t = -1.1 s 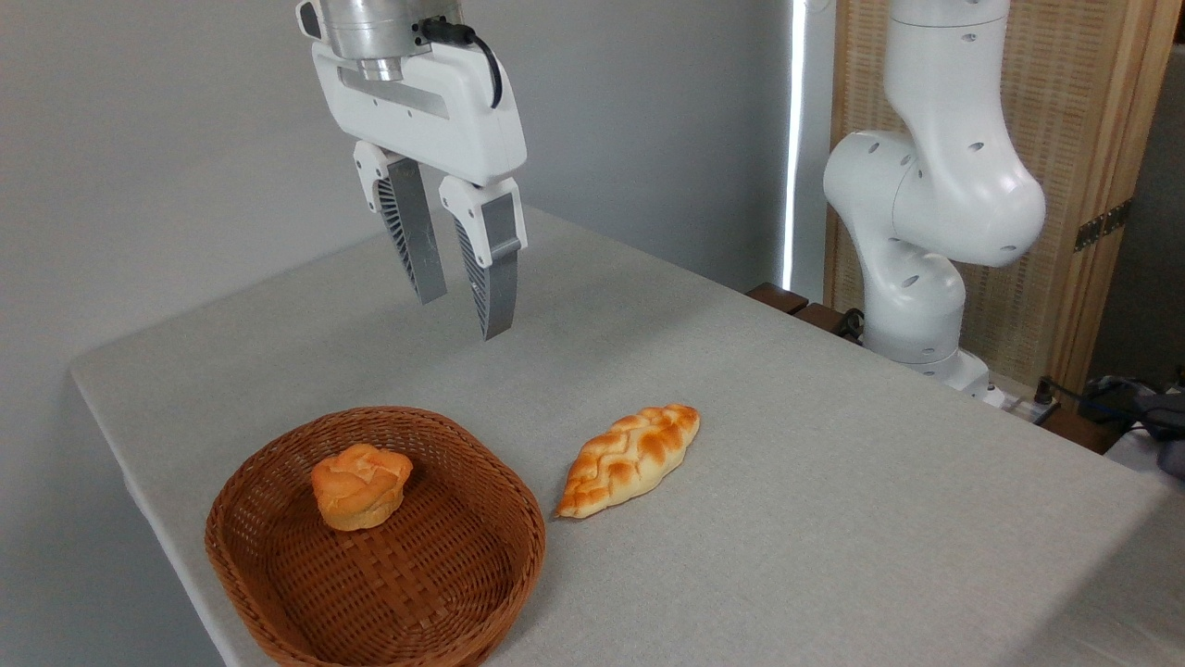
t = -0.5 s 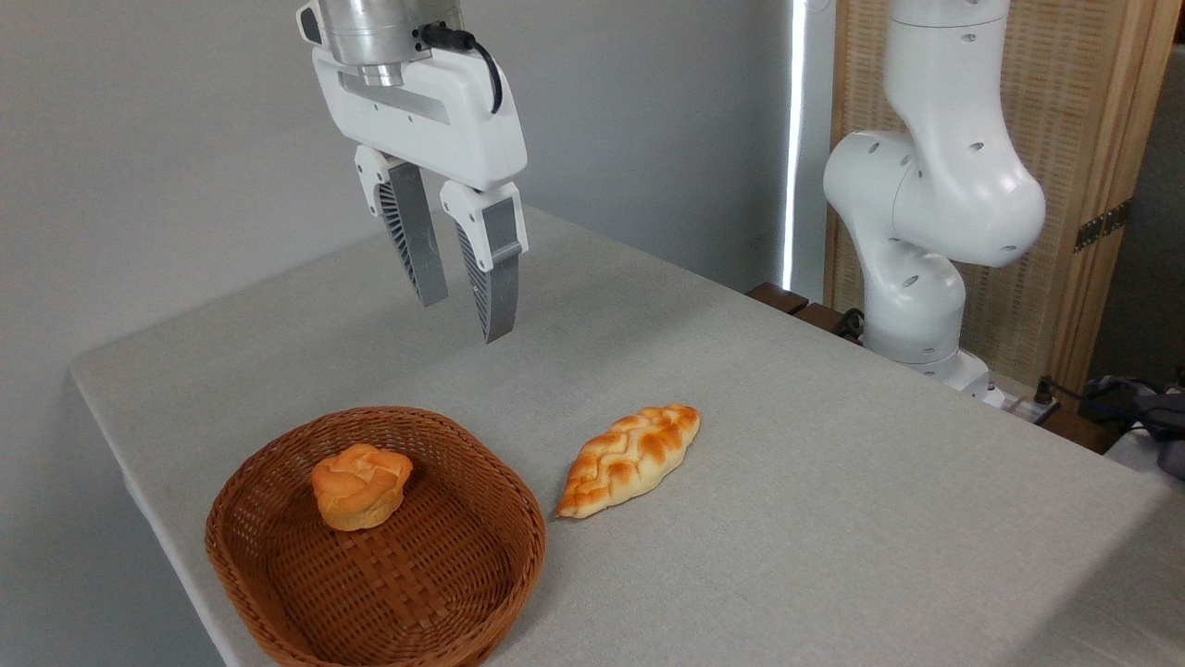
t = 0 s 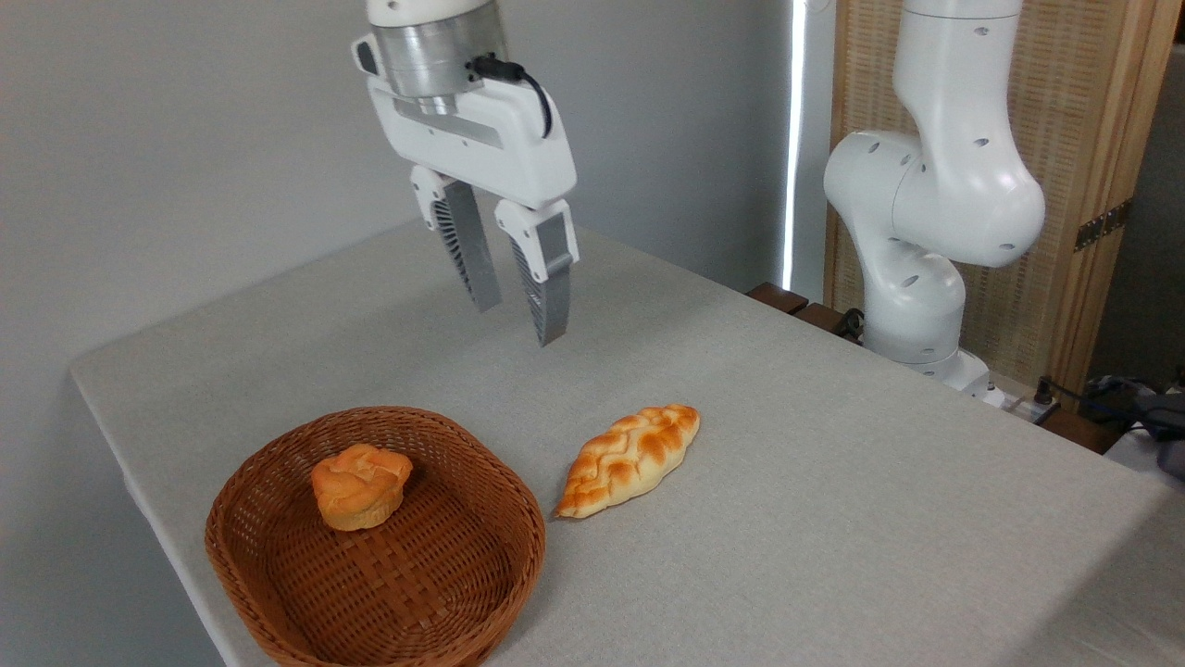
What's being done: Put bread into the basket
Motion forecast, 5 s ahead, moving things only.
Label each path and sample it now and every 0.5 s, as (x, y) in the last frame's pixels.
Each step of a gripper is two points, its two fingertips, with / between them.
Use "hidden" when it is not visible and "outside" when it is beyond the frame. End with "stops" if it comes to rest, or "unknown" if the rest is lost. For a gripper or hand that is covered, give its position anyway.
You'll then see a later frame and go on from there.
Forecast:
long braided bread loaf: (628, 459) (628, 459) (628, 459) (628, 459) (628, 459) (628, 459) (628, 459) (592, 448) (507, 424) (400, 455) (380, 521)
robot gripper with gray fingers: (489, 306)/(554, 339) (559, 326)/(615, 359) (579, 368)/(635, 406) (592, 394)/(649, 432) (598, 407)/(654, 444) (602, 419)/(654, 454) (606, 431)/(654, 465) (578, 428)/(617, 454) (496, 399)/(535, 427) (393, 429)/(434, 463) (363, 470)/(406, 511)

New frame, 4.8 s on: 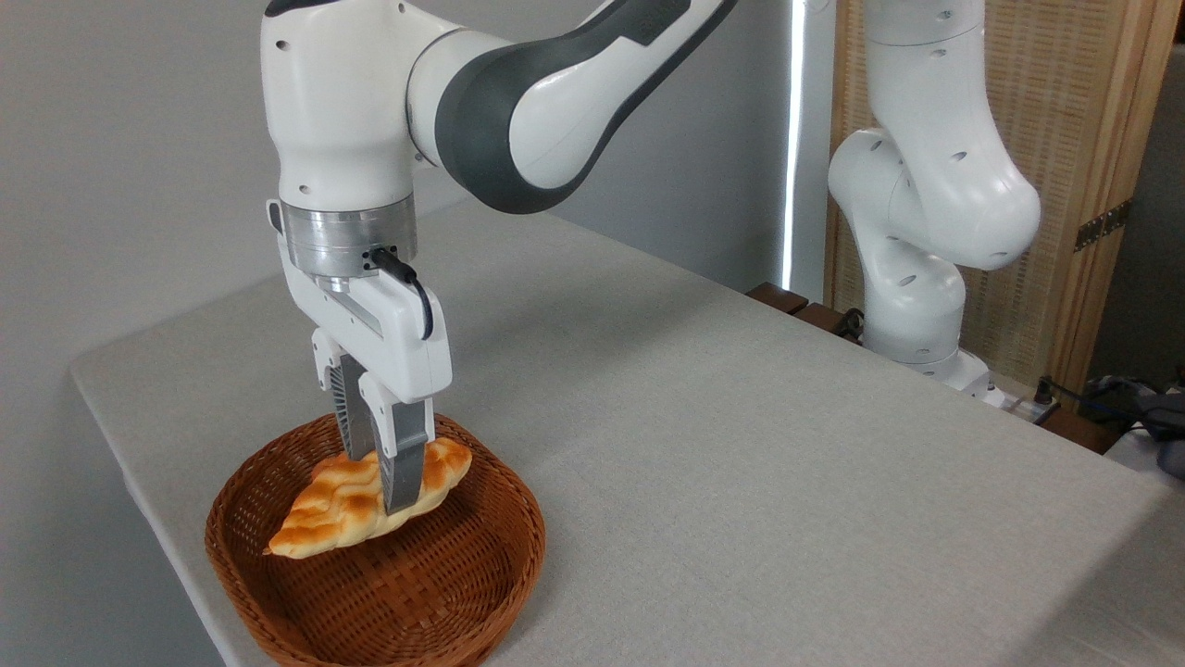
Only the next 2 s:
long braided bread loaf: (368, 498) (398, 554) stops
robot gripper with gray fingers: (363, 471)/(402, 506) (363, 469)/(413, 519) (346, 430)/(406, 480) (394, 337)/(458, 379) (422, 282)/(489, 319)

